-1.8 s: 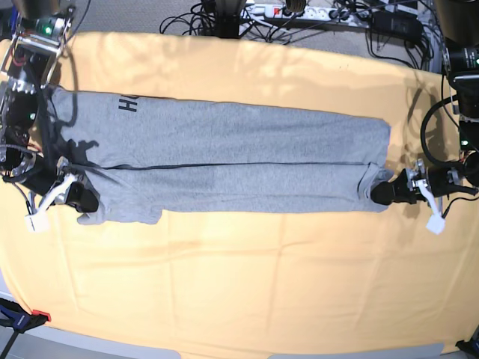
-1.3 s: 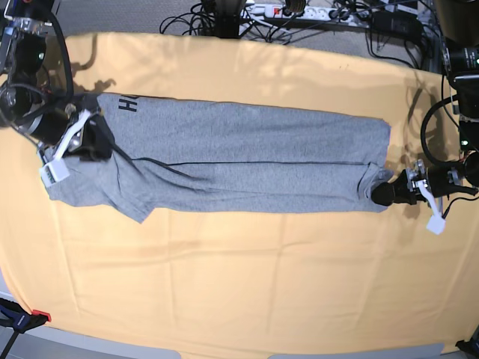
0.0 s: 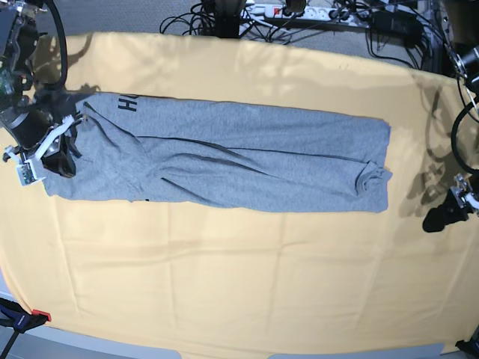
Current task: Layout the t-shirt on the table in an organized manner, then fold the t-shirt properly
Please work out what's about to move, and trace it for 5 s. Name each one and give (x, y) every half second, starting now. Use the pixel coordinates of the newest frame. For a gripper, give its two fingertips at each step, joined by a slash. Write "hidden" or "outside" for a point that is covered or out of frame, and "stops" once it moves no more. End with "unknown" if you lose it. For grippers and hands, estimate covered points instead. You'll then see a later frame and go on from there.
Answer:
robot's left gripper: (436, 225)/(428, 230) (436, 224)/(428, 229) (436, 224)/(428, 229) (436, 224)/(429, 230) (449, 220)/(442, 225) (421, 167)/(415, 172) (378, 167)/(371, 171) (335, 175)/(327, 176) (344, 185)/(338, 183) (350, 185)/(348, 184) (348, 178)/(347, 178)
robot's right gripper: (78, 178)/(77, 178) (125, 179)/(124, 179) (156, 157)/(156, 157) (134, 164)/(134, 165) (100, 165)/(99, 166) (106, 153)/(105, 153) stops

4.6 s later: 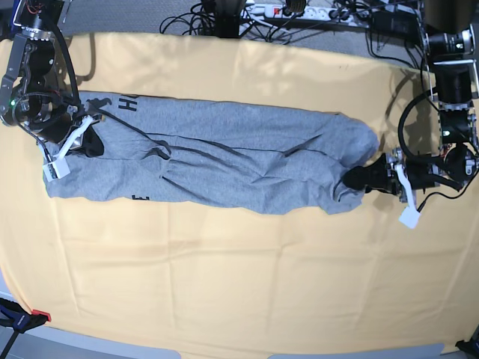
grey t-shirt: (208, 154) (211, 154) (214, 153) (211, 153) (201, 154) (176, 153) (164, 151) stops
robot's left gripper: (353, 185)/(345, 183) (350, 178)/(349, 178) (380, 181)/(379, 180) (362, 181)/(361, 181) (316, 200)/(316, 199) (237, 195)/(237, 194) (201, 180)/(196, 172) (215, 233)/(206, 216) (307, 236)/(293, 224) (278, 192)/(265, 177) (265, 185)/(249, 169)

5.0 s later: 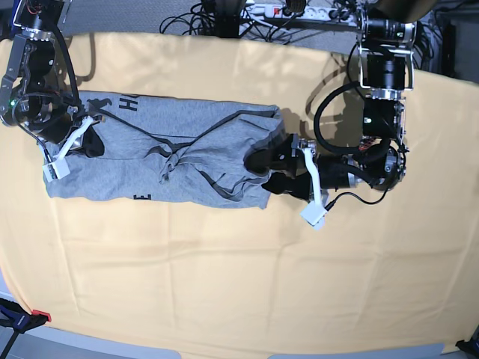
robot's left gripper: (265, 185)/(249, 169) (250, 181)/(235, 167) (233, 177)/(232, 175) (204, 172)/(203, 171) (191, 158)/(182, 137) (207, 192)/(202, 181) (211, 178)/(211, 177) (194, 157)/(193, 157) (179, 179)/(178, 178) (250, 220)/(250, 220) (303, 226)/(303, 226)
robot's right gripper: (107, 154)/(106, 155) (107, 154)/(106, 155) (107, 154)/(106, 155) (107, 154)/(106, 155) (107, 154)/(106, 155) (107, 154)/(106, 155) (107, 155)/(106, 156) (105, 170)/(104, 171) (51, 194)/(51, 194) (35, 147)/(18, 142) (59, 145)/(46, 140)

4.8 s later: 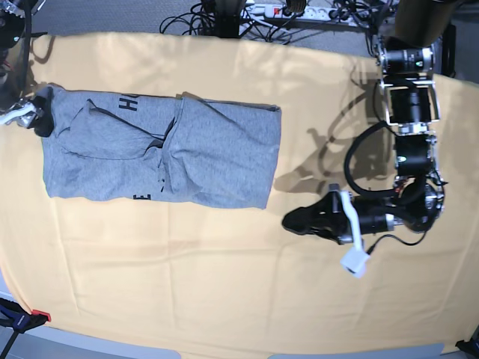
grey t-shirt: (161, 149) (161, 149) (161, 149) (151, 147) (121, 142) (148, 149) (195, 156) (211, 149) (223, 144) (231, 140) (231, 140)
robot's left gripper: (285, 225)/(285, 225) (319, 226)/(319, 226) (319, 226)/(319, 225) (319, 225)/(319, 225) (319, 225)/(319, 225) (319, 225)/(319, 225) (319, 225)/(319, 225) (319, 225)/(319, 225) (318, 240)/(318, 240) (279, 242)/(279, 241) (240, 177)/(240, 176)
robot's right gripper: (50, 139)/(34, 134) (76, 132)/(69, 129) (90, 151)/(82, 149) (80, 146)/(79, 146) (52, 149)/(48, 150) (127, 157)/(123, 160) (226, 158)/(223, 163) (241, 167)/(213, 214) (193, 175)/(160, 213) (167, 223)/(166, 224) (189, 219)/(189, 220)

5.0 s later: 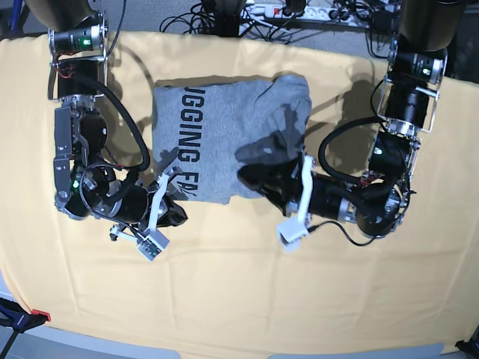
grey t-shirt: (231, 140) (231, 140) (230, 141) (228, 146) (222, 166) (218, 182) (218, 182) (219, 181) (219, 179) stops
robot's left gripper: (240, 177)/(240, 176) (219, 100)/(219, 100) (246, 88)/(246, 88) (259, 112)/(258, 111) (263, 196)/(263, 196) (255, 249)/(255, 249) (329, 276)/(328, 276) (333, 232)/(333, 231) (344, 227)/(344, 227) (313, 166)/(313, 166) (342, 58)/(342, 58)
robot's right gripper: (189, 219)/(189, 220) (190, 211)/(189, 211) (182, 206)/(181, 206) (175, 177)/(174, 178) (184, 148)/(184, 149) (170, 140)/(169, 141) (172, 151)/(171, 152) (187, 120)/(186, 121) (132, 149)/(132, 150) (91, 114)/(90, 115) (76, 31)/(75, 32)

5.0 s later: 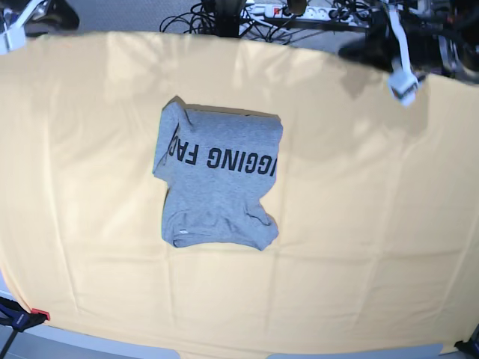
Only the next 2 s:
robot's left gripper: (342, 58)/(342, 58) outside outside (325, 6)/(324, 6) (302, 27)/(302, 27)
robot's right gripper: (76, 31)/(75, 32) outside outside outside (170, 11)/(170, 11)

